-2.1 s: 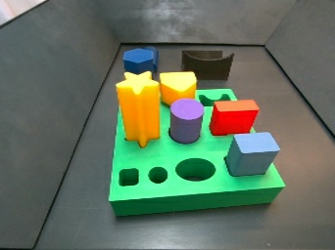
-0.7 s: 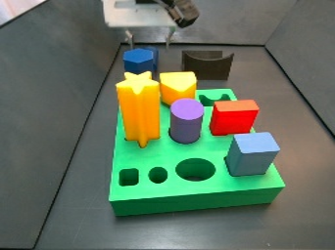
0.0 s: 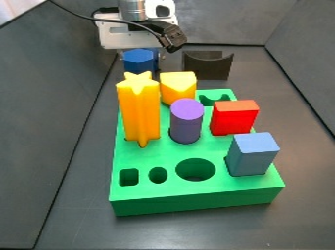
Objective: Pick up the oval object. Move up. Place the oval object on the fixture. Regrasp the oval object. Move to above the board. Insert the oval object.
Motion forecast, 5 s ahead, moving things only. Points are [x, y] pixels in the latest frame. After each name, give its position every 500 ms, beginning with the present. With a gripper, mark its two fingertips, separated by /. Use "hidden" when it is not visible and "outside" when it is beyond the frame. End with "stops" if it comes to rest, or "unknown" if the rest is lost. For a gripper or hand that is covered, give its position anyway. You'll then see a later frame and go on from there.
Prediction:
dark blue oval peg: [148, 61] [143, 61] [142, 61] [141, 57] [139, 39] [139, 24] [137, 7] hidden [152, 11] [167, 17] [184, 14]
gripper: [158, 68]/[131, 69] [151, 68]/[138, 69] [149, 68]/[136, 68] [148, 65]/[136, 65] [148, 49]/[135, 50] [148, 33]/[134, 34] [147, 12]/[132, 13] [147, 9]/[132, 9] [161, 22]/[147, 22] [175, 28]/[161, 27] [193, 23]/[178, 23]

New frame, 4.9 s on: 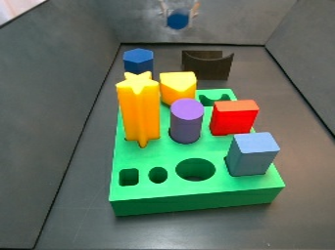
dark blue oval peg: [179, 18] [202, 2] [209, 6] [208, 20] [207, 41] [206, 55] stops
gripper: [188, 26]/[174, 26] [213, 7]/[197, 8] [222, 6]/[206, 7] [220, 17]/[204, 18] [217, 45]/[202, 45] [217, 58]/[203, 57] [225, 59]/[194, 58] [231, 36]/[198, 36] [236, 16]/[200, 14] [241, 2]/outside [239, 3]/outside

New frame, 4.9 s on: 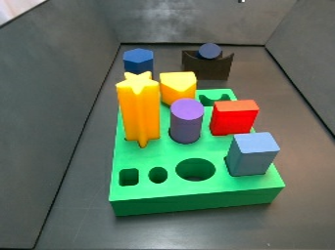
dark blue oval peg: [207, 57] [207, 57] [207, 57] [207, 57] [207, 57] [207, 57] [207, 57] [207, 57] [207, 57] [206, 36] [208, 11]
gripper: [240, 3]/outside [238, 2]/outside outside outside outside [225, 21]/[192, 20] [222, 42]/[191, 42] [221, 56]/[191, 56] [215, 56]/[197, 56] [215, 40]/[201, 41] [219, 15]/[202, 14]

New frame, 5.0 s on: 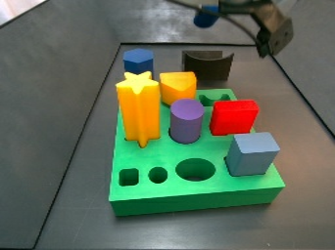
dark blue oval peg: [208, 11] [204, 1] hidden hidden hidden hidden [161, 1] [174, 21] [196, 67] [194, 120] [200, 132]
gripper: [219, 15]/[202, 14] outside outside outside outside outside outside outside [215, 66]/[179, 66] [210, 114]/[178, 117] [210, 135]/[181, 140]

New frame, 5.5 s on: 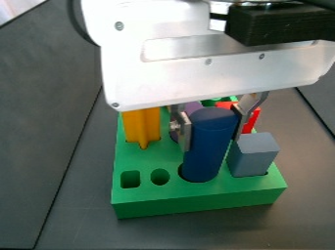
dark blue oval peg: [207, 144] [186, 141] [190, 144] [207, 145] [201, 143] [196, 142] [190, 142] [190, 145] [189, 145] [193, 144] [197, 144]
green shape board: [191, 153] [191, 153] [191, 153] [191, 153] [191, 153] [188, 153] [184, 152] stops
gripper: [224, 138]/[195, 144] [202, 135]/[174, 141] [206, 139]/[177, 146] [223, 137]/[196, 145] [213, 132]/[186, 140] [207, 133]/[180, 141] [203, 132]/[176, 139] [203, 135]/[175, 143] [207, 142]/[178, 148] [202, 136]/[173, 143] [209, 136]/[180, 142]

